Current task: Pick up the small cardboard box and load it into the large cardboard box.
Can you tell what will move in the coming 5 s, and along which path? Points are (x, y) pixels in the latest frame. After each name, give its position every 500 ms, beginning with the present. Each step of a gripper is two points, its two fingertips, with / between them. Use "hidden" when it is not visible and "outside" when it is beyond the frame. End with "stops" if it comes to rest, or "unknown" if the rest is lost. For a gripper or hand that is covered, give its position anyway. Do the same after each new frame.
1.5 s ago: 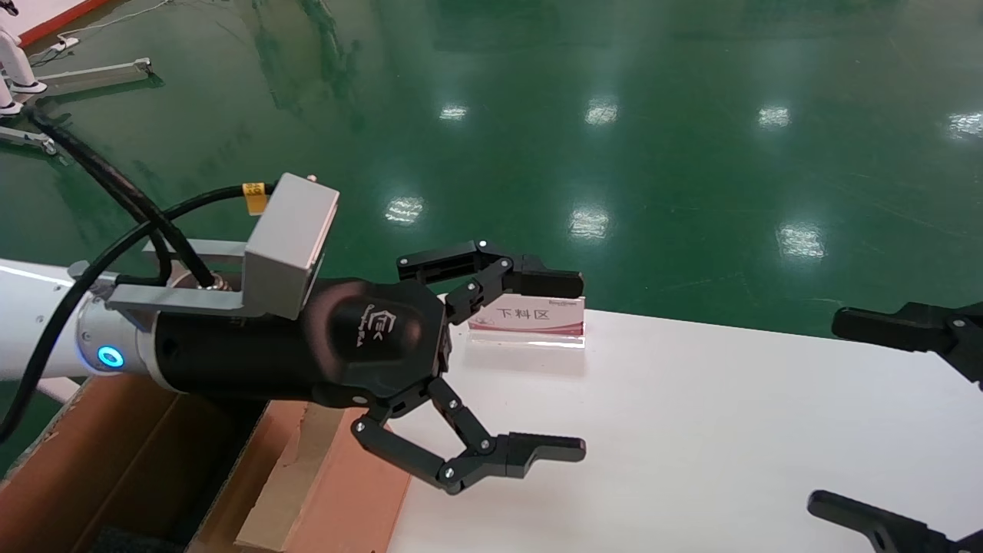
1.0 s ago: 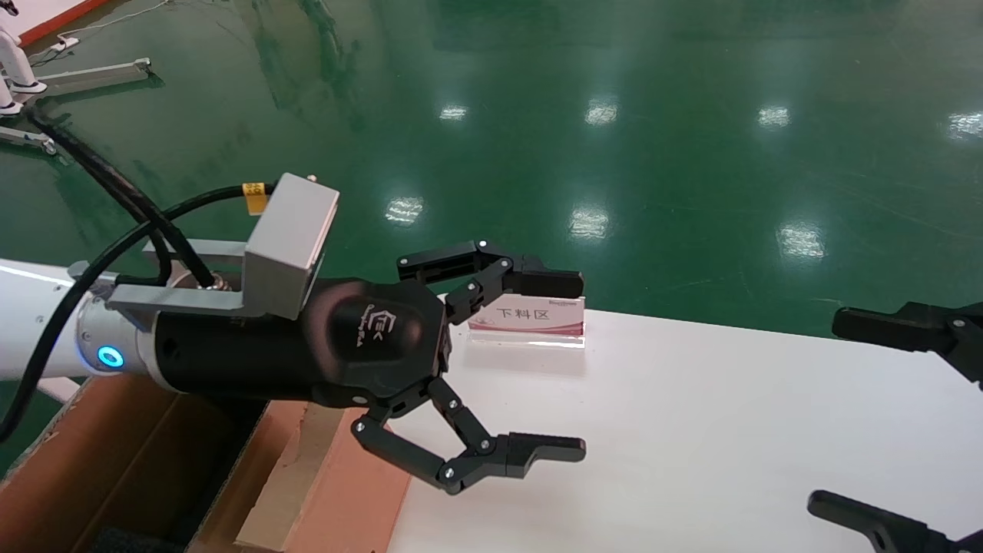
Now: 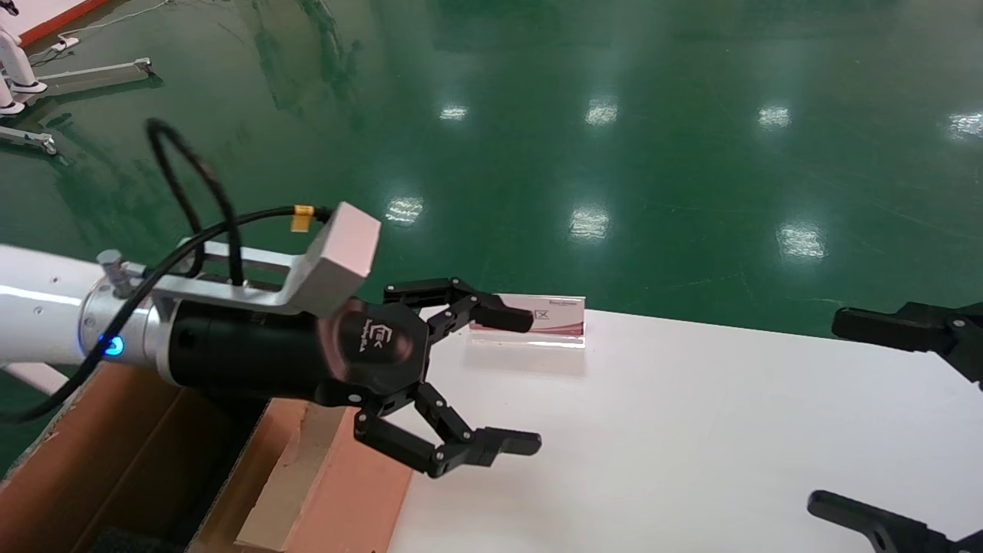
robot's left gripper: (529, 452)/(530, 350) (476, 450)/(472, 373) (426, 416)/(408, 353) (386, 425)/(353, 373) (357, 452)/(312, 408) (342, 481)/(292, 440) (338, 494)/(288, 455) (338, 496)/(288, 459) (337, 497)/(289, 461) (333, 494)/(296, 466) (326, 489)/(306, 474)
robot's right gripper: (819, 504)/(836, 319) (819, 504)/(836, 319) (819, 504)/(836, 319) (819, 504)/(836, 319) (819, 504)/(836, 319) (819, 504)/(836, 319) (819, 504)/(836, 319) (819, 504)/(836, 319) (819, 503)/(836, 319) (815, 497)/(832, 322) (798, 465)/(812, 338)

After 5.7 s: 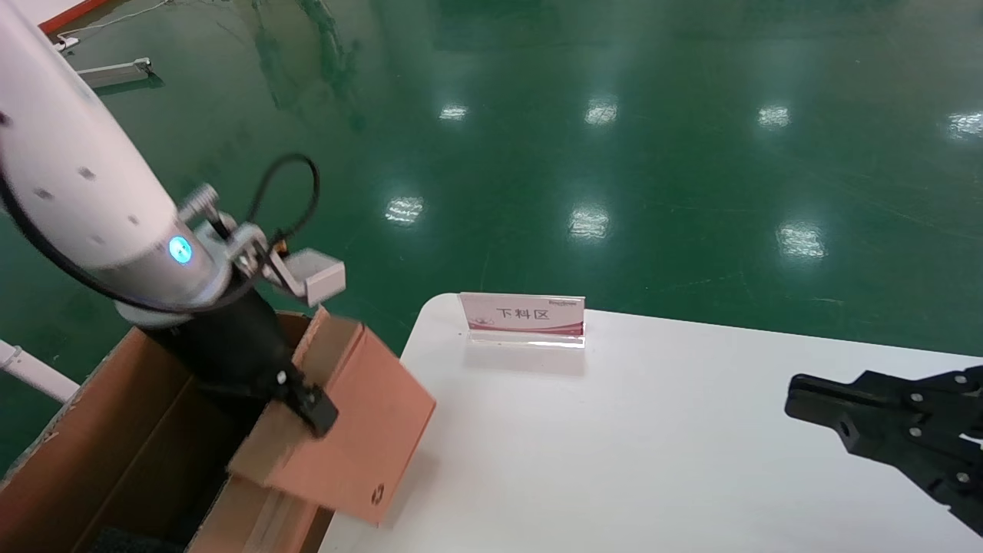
small cardboard box: (333, 419) (327, 257) (219, 316) (111, 376) (3, 436) (21, 430) (56, 427) (95, 425) (117, 433) (104, 433) (99, 430)
robot's left gripper: (334, 404)/(320, 394) (308, 265)/(293, 254) (247, 209)/(231, 196) (114, 332)/(96, 316) outside outside (31, 400)/(12, 391) (76, 423)/(59, 415) (103, 433)/(87, 426) (92, 434)/(76, 427) (78, 429)/(60, 422)
robot's right gripper: (784, 405)/(788, 380) (785, 397)/(786, 388) (785, 398)/(786, 388) (786, 423)/(793, 366) (797, 464)/(812, 338) (814, 496)/(832, 322) (819, 503)/(836, 319) stops

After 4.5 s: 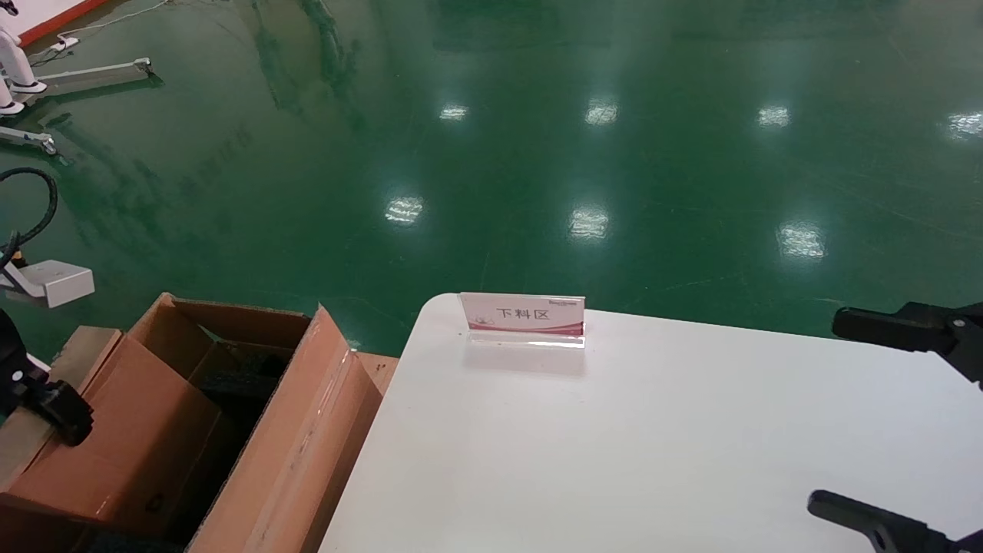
small cardboard box: (104, 433) (99, 430) (93, 426) (94, 427) (97, 429) (106, 439) (115, 445) (118, 447) (131, 452) (162, 463) (193, 475)
robot's left gripper: (92, 434)/(76, 427) (78, 429)/(60, 422) (81, 419)/(63, 413) (87, 418)/(69, 411) (92, 426)/(75, 420) (103, 440)/(87, 435) (110, 447)/(97, 443) (111, 448)/(99, 444) (112, 448)/(99, 444) (119, 449)/(92, 440) (152, 424)/(108, 405)

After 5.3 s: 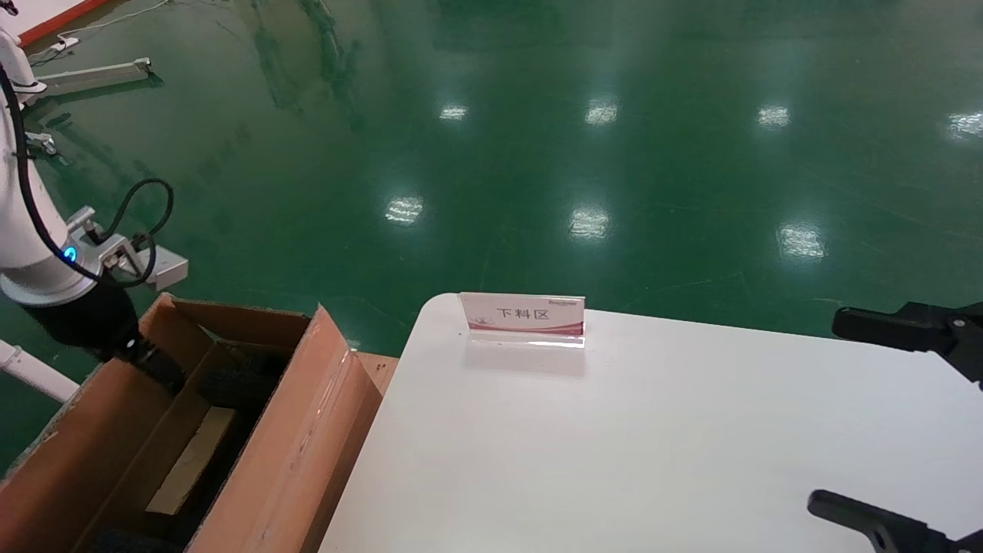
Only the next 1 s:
robot's left gripper: (189, 384)/(147, 357) (246, 345)/(214, 312) (277, 333)/(251, 297)

